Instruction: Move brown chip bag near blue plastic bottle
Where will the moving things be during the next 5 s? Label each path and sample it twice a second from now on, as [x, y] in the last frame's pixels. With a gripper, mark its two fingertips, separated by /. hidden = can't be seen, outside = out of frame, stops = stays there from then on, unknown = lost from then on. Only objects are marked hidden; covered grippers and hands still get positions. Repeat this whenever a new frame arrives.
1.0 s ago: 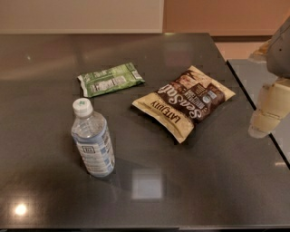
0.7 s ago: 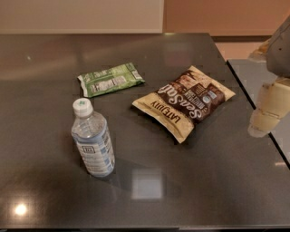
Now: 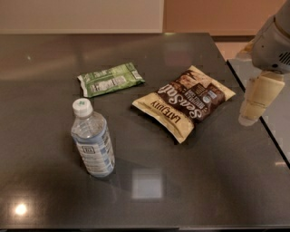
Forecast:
brown chip bag: [184, 102] [184, 102] [184, 102] [184, 102] [184, 102] [184, 102] [184, 98] [184, 94] [183, 91] [179, 88] [174, 96]
robot gripper: [245, 123]/[237, 57] [236, 120]/[228, 59] [227, 117]/[218, 61] [214, 113]/[206, 64] [203, 112]/[198, 68] [200, 111]/[196, 72] [196, 106]/[192, 82] [194, 100]/[191, 85] [193, 93]/[190, 81] [192, 88]/[187, 75] [189, 94]/[181, 79]

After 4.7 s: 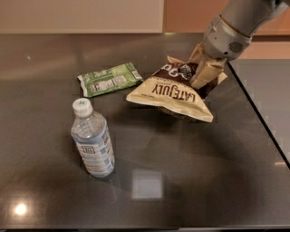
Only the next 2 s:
brown chip bag: [177, 88] [172, 100] [166, 117] [159, 133] [153, 144]
robot gripper: [192, 87]/[186, 74] [188, 97]/[179, 82] [180, 109]/[170, 94] [172, 122]/[162, 105] [166, 131]/[156, 115]

